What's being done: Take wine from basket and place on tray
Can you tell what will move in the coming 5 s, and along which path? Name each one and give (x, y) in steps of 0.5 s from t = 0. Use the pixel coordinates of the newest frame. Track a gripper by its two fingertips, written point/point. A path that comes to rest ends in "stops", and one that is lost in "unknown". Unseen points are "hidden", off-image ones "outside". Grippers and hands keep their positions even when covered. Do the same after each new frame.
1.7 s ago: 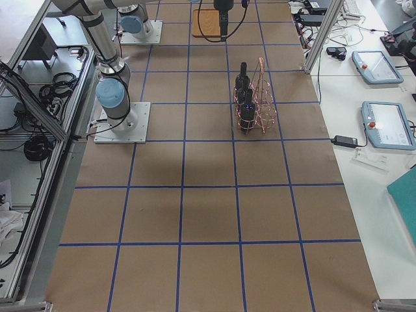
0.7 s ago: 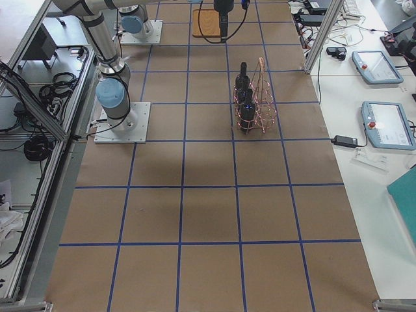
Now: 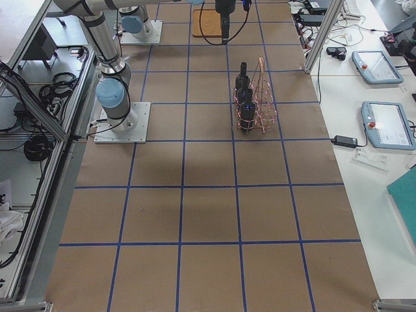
dark wine bottle: (244, 99) (244, 99) (244, 99) (244, 99) (244, 99) (244, 97) (245, 83) (236, 72) (217, 64) (202, 57) (203, 51)
robot's right gripper: (224, 31)/(225, 44) (235, 49)/(237, 62) (243, 65)/(246, 79) (245, 71)/(248, 84) (247, 77)/(249, 84) (247, 78)/(248, 82) (250, 62)/(251, 67) (239, 40)/(240, 44) (215, 38)/(216, 43) (204, 34)/(204, 38) (206, 29)/(205, 33)

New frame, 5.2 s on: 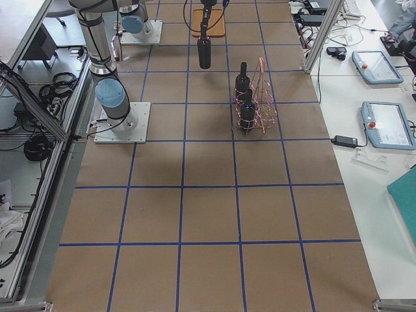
dark wine bottle: (204, 49) (198, 46) (193, 49) stops
robot's left gripper: outside outside outside outside outside outside outside (198, 2)/(196, 11) (196, 14)/(194, 23) (197, 26)/(195, 35) (196, 29)/(193, 38)
robot's right gripper: (205, 27)/(204, 31) (199, 25)/(198, 29) (194, 29)/(193, 32) (193, 29)/(193, 32) (195, 26)/(193, 34) (206, 21)/(205, 32) (218, 24)/(219, 35) (223, 26)/(224, 38) stops

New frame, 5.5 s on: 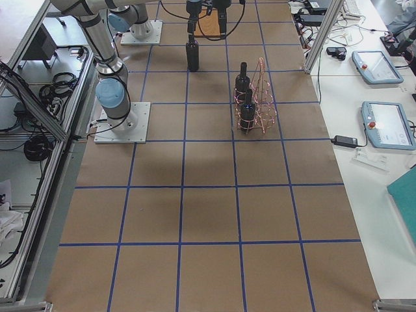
dark wine bottle: (192, 52) (193, 52) (200, 43) (211, 27) (217, 14) (212, 10) (209, 9) stops
robot's left gripper: (193, 30)/(191, 38) (192, 34)/(191, 37) (195, 30)/(194, 33) (212, 10)/(211, 13) outside outside outside outside outside outside outside

